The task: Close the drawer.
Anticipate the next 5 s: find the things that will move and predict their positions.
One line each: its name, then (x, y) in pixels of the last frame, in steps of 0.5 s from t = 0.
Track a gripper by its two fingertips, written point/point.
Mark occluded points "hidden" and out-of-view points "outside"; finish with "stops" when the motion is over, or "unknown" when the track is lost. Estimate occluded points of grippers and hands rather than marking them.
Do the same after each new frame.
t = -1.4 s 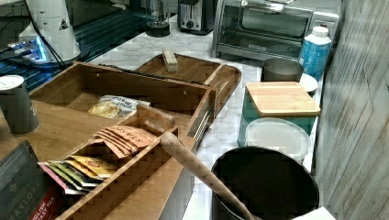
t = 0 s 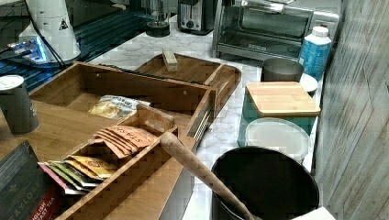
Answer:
wooden drawer: (124, 105) (124, 105) (124, 105) (124, 105) (121, 107) (113, 115) (105, 123) (97, 132) (88, 141) (81, 149) (81, 149)
white and yellow snack bag: (117, 107) (117, 107) (117, 107) (117, 107) (114, 110) (107, 118) (102, 122) hidden hidden hidden hidden
black robot gripper: outside outside (190, 69)/(193, 67) (171, 76)/(174, 74) (157, 83)/(160, 81) (151, 90)/(154, 89) (143, 98)/(146, 96) (134, 107)/(137, 105) (124, 115)/(128, 113) (116, 121)/(120, 120) (115, 121)/(119, 119)

